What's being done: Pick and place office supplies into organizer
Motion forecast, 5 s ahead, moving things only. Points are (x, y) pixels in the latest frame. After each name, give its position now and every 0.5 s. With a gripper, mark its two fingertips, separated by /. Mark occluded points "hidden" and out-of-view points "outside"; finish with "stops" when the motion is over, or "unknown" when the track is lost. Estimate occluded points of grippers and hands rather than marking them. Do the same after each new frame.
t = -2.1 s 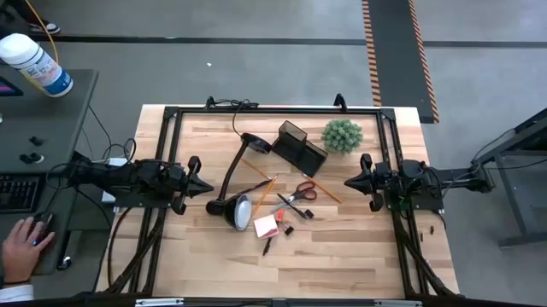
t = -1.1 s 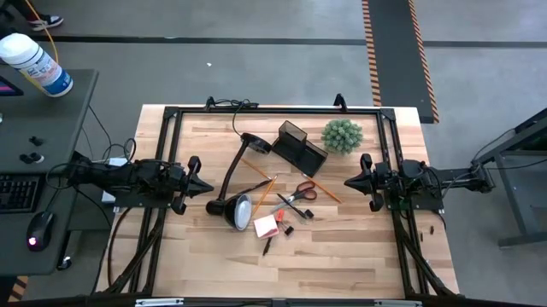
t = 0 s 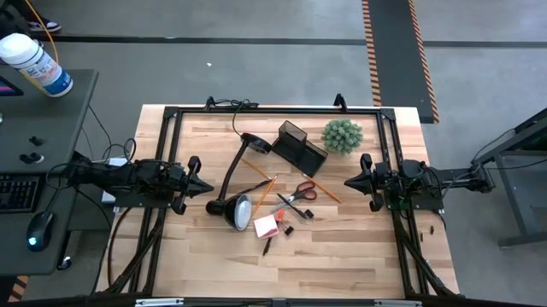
robot's left gripper: (213, 190)/(213, 190) (213, 190)/(213, 190) (214, 186)/(214, 187) (214, 186)/(214, 186) (214, 183)/(214, 183) (214, 183)/(214, 183) (216, 180)/(216, 180) (226, 189)/(226, 189) (231, 190)/(231, 191) stops
robot's right gripper: (344, 183)/(344, 182) (344, 183)/(344, 182) (344, 182)/(344, 182) (344, 180)/(344, 180) (339, 186)/(339, 182) (341, 181)/(343, 176) (339, 189)/(341, 185) (330, 204)/(333, 200) (334, 209)/(337, 205) (340, 206)/(343, 202) (341, 205)/(343, 201)

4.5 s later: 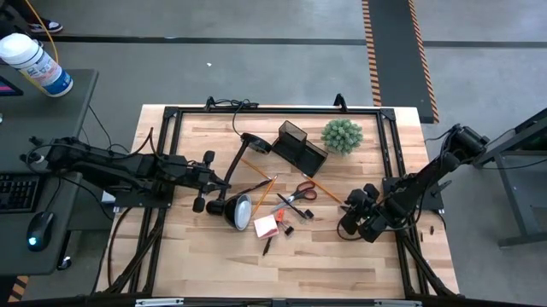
robot's right gripper: (340, 206)/(343, 202) (341, 205)/(343, 201) (339, 204)/(342, 200) (339, 199)/(341, 196) (335, 197)/(337, 195) (330, 202)/(331, 201) (327, 201)/(327, 200) (341, 201)/(341, 201) (355, 204)/(355, 204) (352, 203)/(352, 203) (350, 203)/(350, 203)

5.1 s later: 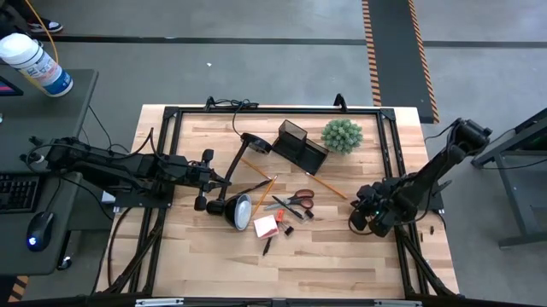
yellow pencil: (327, 186) (327, 186) (327, 186) (327, 186) (327, 186) (325, 186) (319, 184) (309, 180) (299, 176) (278, 170) (263, 167)
black binder clip: (308, 215) (308, 215) (308, 215) (308, 215) (308, 215) (308, 215) (307, 217) (306, 221) (305, 225) stops
robot's left gripper: (232, 184)/(232, 184) (232, 184)/(232, 184) (232, 184)/(232, 184) (232, 184)/(232, 184) (232, 184)/(232, 184) (232, 184)/(232, 184) (232, 184)/(232, 184) (232, 184)/(232, 184) (235, 180)/(235, 180) (232, 170)/(232, 170) (237, 173)/(237, 178)
robot's right gripper: (350, 203)/(350, 203) (349, 205)/(350, 204) (346, 203)/(350, 198) (345, 199)/(349, 195) (344, 199)/(347, 195) (343, 199)/(343, 199) (336, 209)/(336, 209) (332, 201)/(332, 201) (319, 190)/(319, 190) (300, 180)/(300, 179) (281, 175)/(281, 175)

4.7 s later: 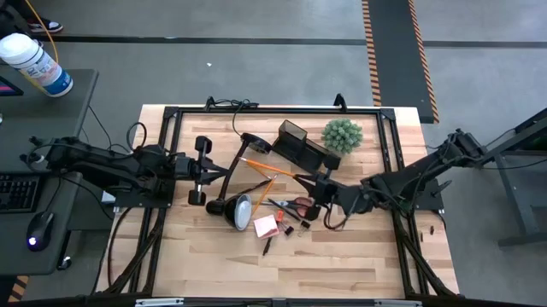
yellow pencil: (268, 167) (259, 167) (251, 166) (245, 166) (245, 166) (245, 165) (246, 164) (251, 148) (265, 128) (277, 121) (283, 120)
robot's left gripper: (231, 173)/(231, 173) (237, 168)/(236, 177) (238, 164)/(238, 175) (238, 161)/(238, 173) (245, 158)/(245, 168) (248, 165)/(248, 167) (249, 165)/(249, 166) (255, 147)/(255, 147) (267, 122)/(267, 122) (287, 117)/(287, 117) (290, 116)/(290, 116)
robot's right gripper: (294, 176)/(294, 175) (278, 174)/(278, 174) (275, 171)/(275, 171) (274, 170)/(274, 170) (273, 171)/(273, 170) (273, 168)/(273, 168) (273, 168)/(273, 167) (280, 169)/(284, 159) (294, 172)/(299, 164) (310, 168)/(315, 163) (308, 171)/(313, 166)

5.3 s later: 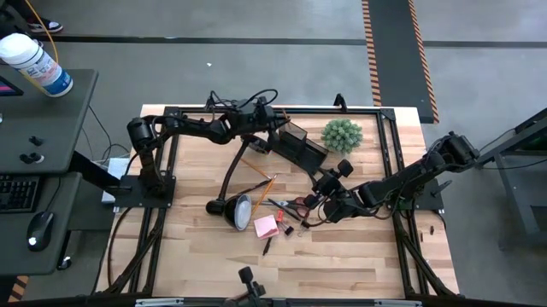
yellow pencil: (287, 120) (286, 132) stops
robot's left gripper: (290, 119)/(290, 119) (288, 119)/(289, 123) (291, 111)/(292, 116) (279, 106)/(280, 112) (263, 151)/(262, 157) (256, 182)/(255, 187) (250, 190)/(249, 195) (246, 190)/(245, 195) (251, 187)/(250, 193) stops
robot's right gripper: (308, 171)/(312, 167) (306, 172)/(311, 167) (306, 172)/(311, 167) (305, 174)/(310, 169) (299, 194)/(302, 188) (290, 205)/(292, 199) (276, 207)/(278, 201) stops

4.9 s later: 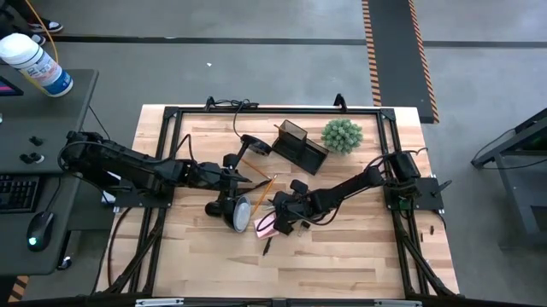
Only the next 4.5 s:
black pen: (284, 209) (283, 202) (287, 159) (295, 137) (298, 122) (296, 121) (295, 126) (295, 131) stops
robot's right gripper: (277, 205)/(278, 204) (279, 195)/(279, 194) (295, 143)/(295, 143) (292, 122)/(292, 122) (296, 116)/(296, 115) (290, 116)/(291, 116) (290, 118)/(291, 117) (288, 120)/(292, 116) (283, 131)/(286, 126) (283, 182)/(284, 175)

